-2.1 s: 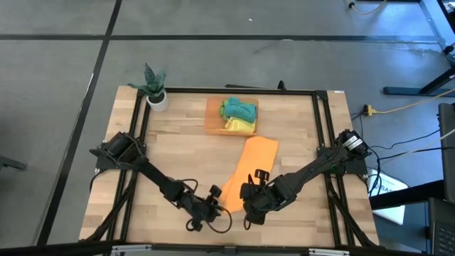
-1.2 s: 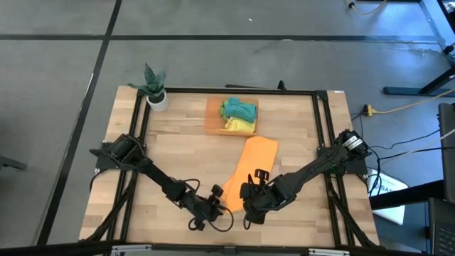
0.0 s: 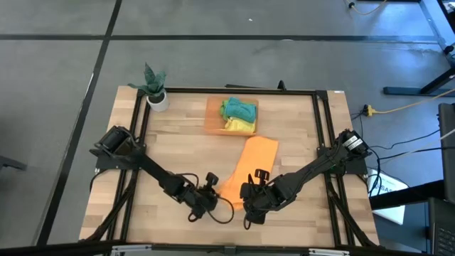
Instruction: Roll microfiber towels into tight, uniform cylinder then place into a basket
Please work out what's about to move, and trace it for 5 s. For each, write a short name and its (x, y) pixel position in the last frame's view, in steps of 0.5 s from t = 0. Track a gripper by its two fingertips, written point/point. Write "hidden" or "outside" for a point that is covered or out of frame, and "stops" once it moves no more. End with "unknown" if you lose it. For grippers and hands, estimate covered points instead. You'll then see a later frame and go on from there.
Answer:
orange microfiber towel: (249, 174) (250, 174) (250, 174) (250, 174) (250, 174) (250, 174) (251, 179) (253, 186) (253, 186) (254, 179) (256, 171)
robot's left gripper: (220, 197)/(220, 197) (219, 193)/(219, 193) (219, 192)/(218, 195) (217, 192)/(217, 194) (217, 191)/(217, 194) (217, 191)/(216, 194) (217, 192)/(217, 194) (217, 193)/(216, 196) (218, 213)/(217, 216) (220, 210)/(218, 213) (224, 202)/(223, 204)
robot's right gripper: (248, 196)/(248, 196) (248, 196)/(249, 196) (246, 199)/(246, 199) (237, 207)/(237, 206) (234, 213)/(233, 208) (235, 210)/(233, 204) (240, 215)/(240, 214) (248, 226)/(248, 226) (249, 222)/(249, 222) (256, 198)/(256, 198) (262, 169)/(262, 169)

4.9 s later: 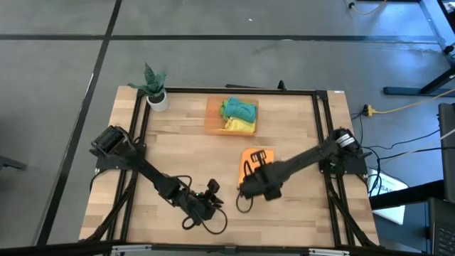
robot's left gripper: (223, 204)/(222, 206) (230, 187)/(229, 189) (233, 179)/(232, 181) (233, 178)/(231, 181) (243, 172)/(242, 174) (244, 170)/(244, 172) (244, 175)/(243, 178) (243, 178)/(242, 181) (243, 178)/(242, 181) (243, 178)/(242, 181) (235, 182)/(234, 185)
robot's right gripper: (262, 173)/(262, 173) (262, 156)/(262, 156) (261, 157)/(259, 153) (257, 160)/(255, 151) (262, 170)/(262, 161) (260, 170)/(261, 162) (257, 171)/(258, 162) (262, 192)/(260, 183) (262, 188)/(260, 180) (262, 188)/(262, 187) (257, 189)/(256, 189)

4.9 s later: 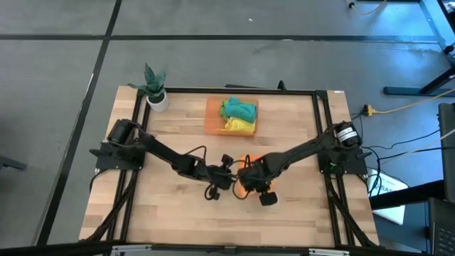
orange microfiber towel: (256, 175) (250, 174) (246, 172) stops
robot's left gripper: (237, 179)/(236, 182) (233, 189)/(232, 192) (233, 193)/(231, 195) (234, 182)/(233, 185) stops
robot's right gripper: (259, 191)/(258, 190) (251, 189)/(250, 188) (246, 182)/(246, 181) (246, 186)/(246, 185) (246, 185)/(246, 185) (245, 183)/(245, 181) (247, 184)/(246, 179) (252, 188)/(250, 181) (251, 196)/(249, 189) (250, 190)/(248, 183) (248, 182)/(247, 176)

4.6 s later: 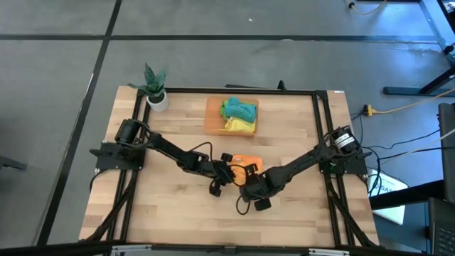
orange microfiber towel: (247, 172) (244, 176) (242, 179) (240, 182) (237, 179) (245, 187) (242, 180) stops
robot's left gripper: (234, 178)/(233, 180) (234, 179)/(233, 182) (233, 180)/(232, 183) (222, 180)/(221, 183) (220, 184)/(219, 187) (221, 183)/(220, 186) (225, 181)/(224, 184) (232, 182)/(231, 185) stops
robot's right gripper: (249, 188)/(248, 182) (248, 182)/(247, 176) (248, 183)/(248, 182) (245, 191)/(245, 191) (242, 187)/(242, 187) (248, 193)/(248, 193) (247, 184)/(247, 184) (247, 184)/(247, 184) (245, 184)/(245, 183) (243, 187)/(243, 182) (245, 189)/(246, 187)

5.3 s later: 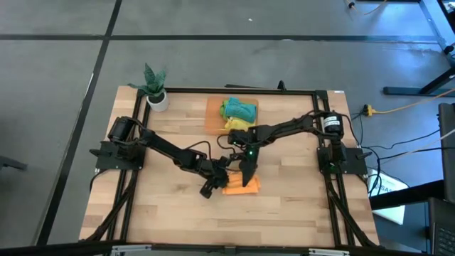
robot's left gripper: (228, 183)/(227, 185) (228, 183)/(226, 185) (228, 179)/(227, 182) (228, 179)/(227, 182) (228, 179)/(227, 182) (227, 179)/(226, 182) (222, 179)/(220, 181) (207, 174)/(205, 177) (196, 178)/(195, 181) (185, 192)/(183, 194) (177, 196)/(176, 198)
robot's right gripper: (244, 187)/(245, 186) (249, 172)/(251, 167) (246, 174)/(245, 164) (241, 179)/(239, 169) (241, 180)/(240, 169) stops

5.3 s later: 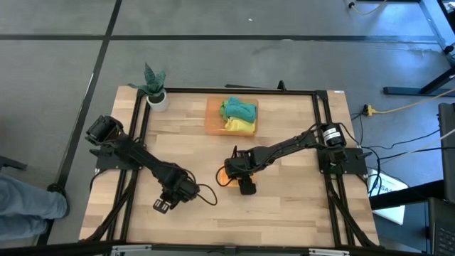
orange microfiber towel: (237, 176) (237, 173) (237, 156) (237, 130) (238, 125) stops
robot's left gripper: (172, 197)/(171, 200) (171, 198)/(170, 200) (171, 198)/(170, 200) (174, 195)/(172, 197) (174, 195)/(173, 198) (176, 194)/(174, 197) (176, 194)/(174, 197) (177, 191)/(177, 192) (193, 179)/(193, 179) (200, 161)/(200, 161) (198, 149)/(198, 149)
robot's right gripper: (241, 182)/(240, 172) (241, 174)/(241, 173) (242, 156)/(242, 155) (239, 125)/(239, 124) (240, 126)/(240, 125) (241, 128)/(241, 124) (242, 128)/(242, 118) (240, 126)/(240, 117) (251, 123)/(251, 123) (268, 137)/(268, 137) (279, 150)/(279, 150)

